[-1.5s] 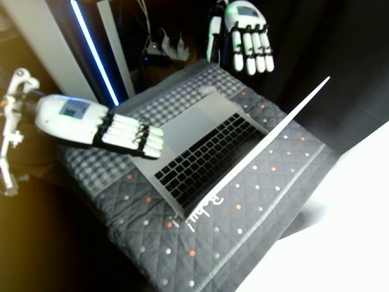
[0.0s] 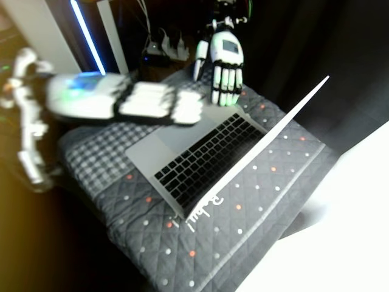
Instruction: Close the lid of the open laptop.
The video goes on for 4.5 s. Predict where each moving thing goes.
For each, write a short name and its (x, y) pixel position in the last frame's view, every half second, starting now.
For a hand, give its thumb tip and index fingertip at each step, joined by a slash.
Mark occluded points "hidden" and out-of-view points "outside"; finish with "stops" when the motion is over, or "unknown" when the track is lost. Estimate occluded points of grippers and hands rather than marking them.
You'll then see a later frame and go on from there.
silver laptop: (208, 150) (208, 150) (208, 150) (214, 148) (202, 140) (194, 137) (193, 142) (194, 147) stops
left robot hand: (132, 97)/(201, 97) (161, 105)/(243, 116) (189, 113)/(285, 135) (190, 100)/(242, 139) (166, 95)/(212, 117) (148, 97)/(187, 112) (139, 109)/(172, 125) (133, 117)/(163, 131) (130, 115)/(166, 127) (129, 111)/(178, 116)
right robot hand: (196, 80)/(215, 103) (195, 81)/(215, 104) (195, 82)/(216, 105) (194, 83)/(216, 105) (194, 78)/(215, 100) (202, 68)/(222, 80) (220, 54)/(236, 53) (237, 48)/(246, 48) (241, 45)/(249, 47) (241, 44)/(250, 47)

